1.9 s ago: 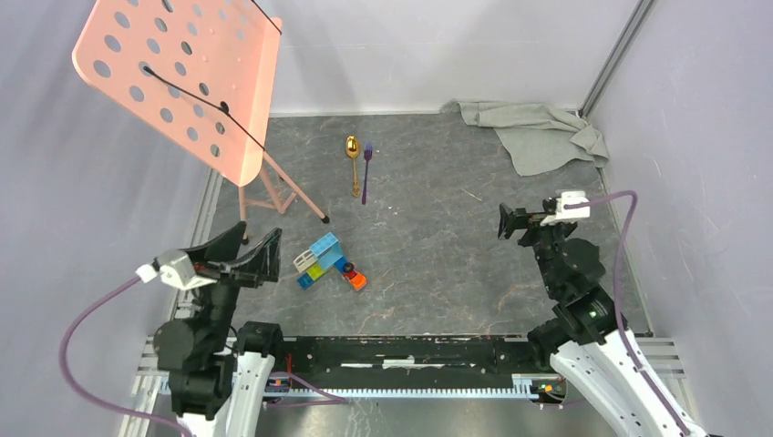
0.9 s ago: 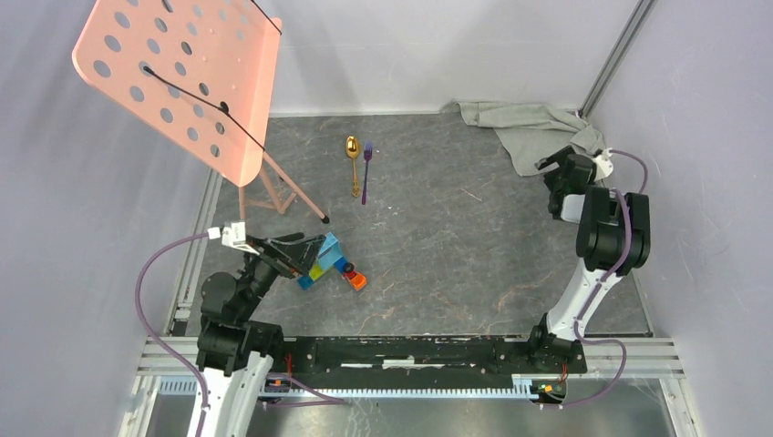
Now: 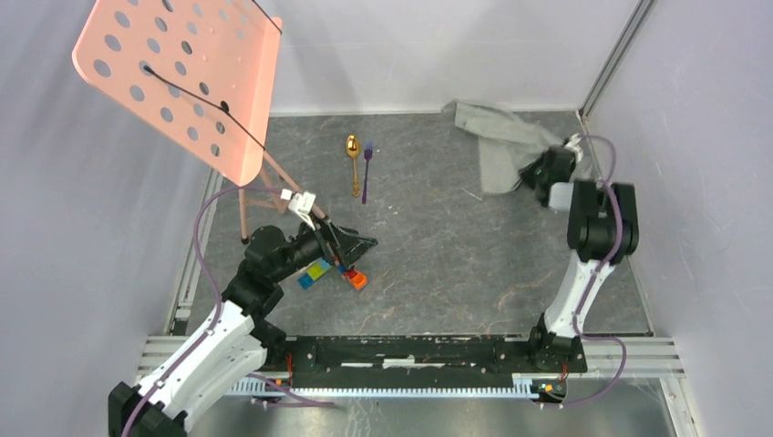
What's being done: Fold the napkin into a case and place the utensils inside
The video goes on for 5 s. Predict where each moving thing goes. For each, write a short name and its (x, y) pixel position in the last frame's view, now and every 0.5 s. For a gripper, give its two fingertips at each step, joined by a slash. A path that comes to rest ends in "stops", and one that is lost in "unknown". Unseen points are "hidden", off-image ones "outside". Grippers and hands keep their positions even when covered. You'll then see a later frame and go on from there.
grey cloth napkin: (513, 146) (468, 229) (469, 222) (469, 227) (469, 227) (469, 228) (456, 225) (453, 237) (452, 244) (453, 243) (473, 231)
robot's left gripper: (359, 233)/(375, 240) (371, 248)/(389, 256) (418, 271)/(443, 282) (434, 271)/(461, 281) (431, 273)/(457, 282) (436, 262)/(451, 267) (396, 263)/(396, 263) (399, 276)/(399, 276) (394, 279)/(408, 284) (410, 279)/(414, 280) (421, 249)/(421, 249)
robot's right gripper: (521, 171)/(521, 171) (456, 257)/(467, 256) (468, 234)/(490, 229) (451, 262)/(461, 258) (486, 267)/(513, 269) (510, 283)/(516, 285) (508, 216)/(521, 215) (484, 237)/(513, 231) (490, 270)/(515, 268) (508, 261)/(508, 261) (542, 192)/(542, 192)

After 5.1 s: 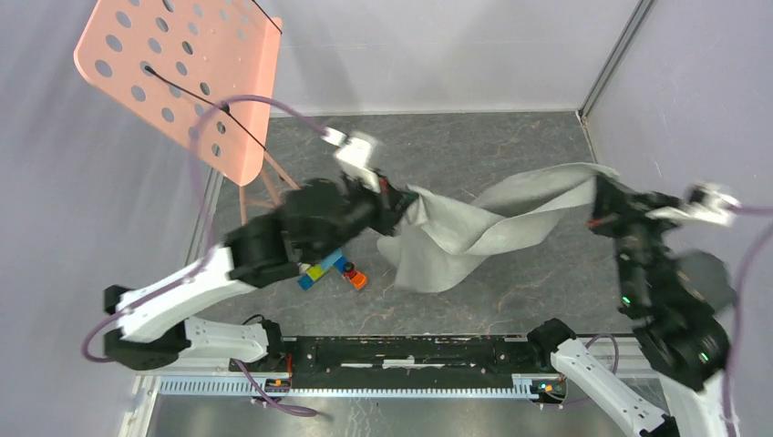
grey cloth napkin: (481, 227) (502, 246) (487, 235) (472, 224) (467, 221) (467, 219) (468, 216) (469, 213) (469, 212) (470, 210) (476, 205)
robot's left gripper: (418, 195)/(418, 195) (399, 161)/(399, 161) (413, 134)/(413, 134) (388, 133)/(420, 134) (398, 219)/(428, 226) (390, 244)/(418, 249) (385, 250)/(413, 253) (387, 249)/(415, 251) (403, 238)/(431, 241) (402, 245)/(429, 249) (399, 249)/(427, 253)
robot's right gripper: (602, 171)/(602, 171) (691, 188)/(691, 188) (565, 150)/(565, 150) (528, 126)/(564, 130) (459, 190)/(482, 195) (413, 165)/(431, 171) (399, 157)/(417, 163) (407, 119)/(429, 124) (467, 148)/(496, 152) (495, 238)/(525, 245) (520, 213)/(549, 223)

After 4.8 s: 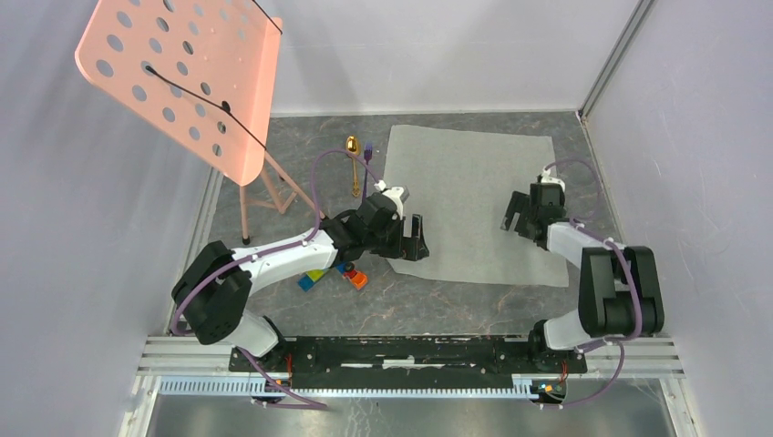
robot's left gripper: (400, 249)/(427, 253) (393, 246)/(420, 250) (391, 235)/(408, 254) (387, 240)/(402, 262) (387, 240)/(403, 261) (390, 240)/(408, 259) (409, 265)/(433, 275) (414, 263)/(438, 273) (415, 263)/(440, 271) (415, 263)/(440, 271) (407, 266)/(434, 271)
robot's right gripper: (509, 224)/(538, 233) (486, 209)/(516, 209) (427, 276)/(444, 260) (412, 264)/(424, 252) (419, 237)/(426, 234) (426, 255)/(443, 247) (545, 234)/(576, 250) (573, 259)/(590, 274) (573, 257)/(587, 270) (577, 258)/(590, 270) (585, 262)/(585, 263)

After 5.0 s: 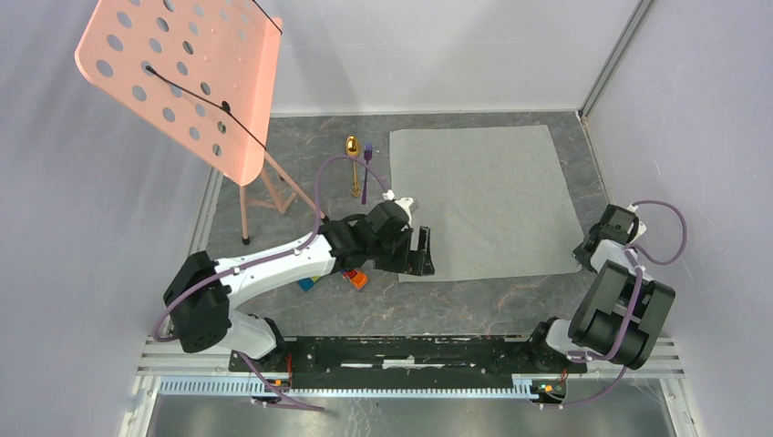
grey cloth napkin: (482, 204) (481, 205) (481, 205) (481, 205) (480, 203) (489, 184) (496, 186) (493, 221) (482, 219) (481, 220) (485, 231)
robot's left gripper: (404, 267)/(432, 271) (390, 280)/(412, 270) (390, 279)/(404, 268) (392, 281)/(403, 272) (399, 270)/(399, 270) (412, 170)/(412, 170) (371, 114)/(371, 114) (414, 117)/(414, 117) (408, 132)/(408, 132) (408, 130)/(408, 130) (416, 178)/(416, 178)
robot's right gripper: (585, 262)/(585, 262) (578, 264)/(578, 264) (577, 264)/(577, 264) (577, 265)/(577, 265) (572, 257)/(572, 257) (623, 157)/(623, 157) (690, 119)/(690, 119) (593, 134)/(593, 134) (547, 136)/(547, 136) (557, 139)/(557, 139) (566, 182)/(566, 182)

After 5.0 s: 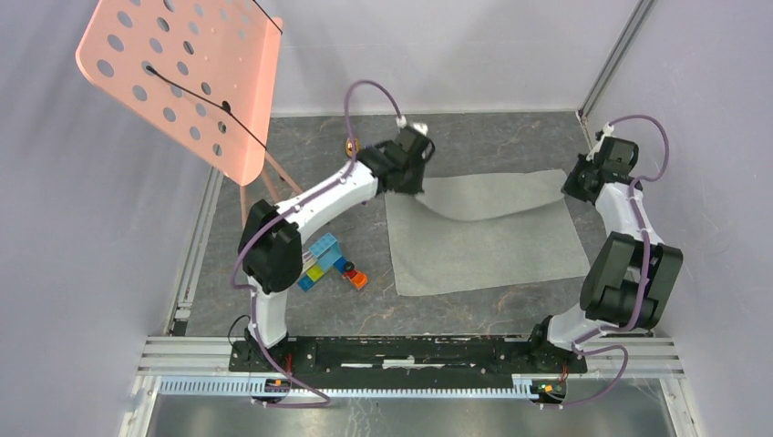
robot's left gripper: (417, 190)/(417, 190) (409, 261)/(409, 261) (403, 276)/(403, 276) (403, 283)/(403, 283) (401, 286)/(401, 286) (401, 287)/(401, 287) (402, 289)/(402, 289) (403, 290)/(403, 290) (398, 289)/(411, 293) (418, 258)/(441, 265) (400, 220)/(425, 221)
robot's right gripper: (566, 189)/(566, 189) (580, 232)/(580, 232) (580, 250)/(580, 250) (583, 254)/(583, 254) (579, 263)/(579, 263) (580, 263)/(580, 263) (580, 263)/(580, 263) (579, 263)/(580, 263) (584, 250)/(594, 255) (561, 248)/(575, 255) (526, 192)/(546, 199)

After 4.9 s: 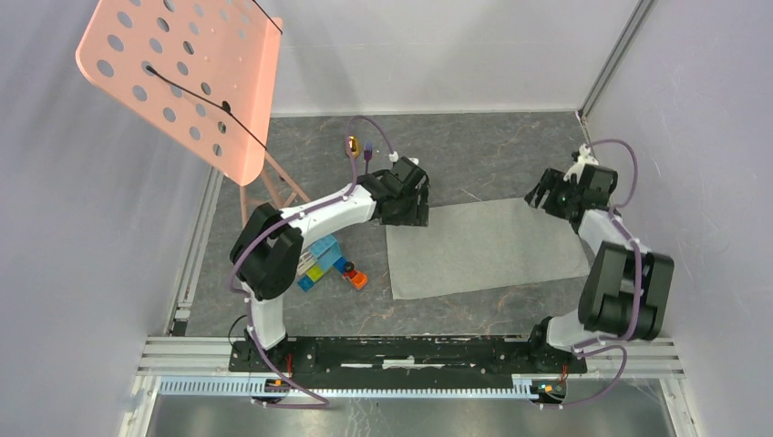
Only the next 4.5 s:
robot's left gripper: (401, 223)/(426, 224) (395, 216)/(420, 215) (386, 215)/(413, 214) (397, 211)/(424, 211) (391, 214)/(418, 214) (411, 211)/(440, 212) (432, 239)/(461, 246) (437, 236)/(466, 242) (439, 231)/(468, 237) (436, 228)/(465, 234)
robot's right gripper: (528, 198)/(549, 206) (521, 186)/(539, 195) (533, 183)/(553, 191) (540, 181)/(561, 189) (544, 190)/(566, 198) (563, 190)/(595, 195) (569, 213)/(590, 217) (559, 223)/(583, 227) (558, 224)/(575, 226) (568, 223)/(568, 223)

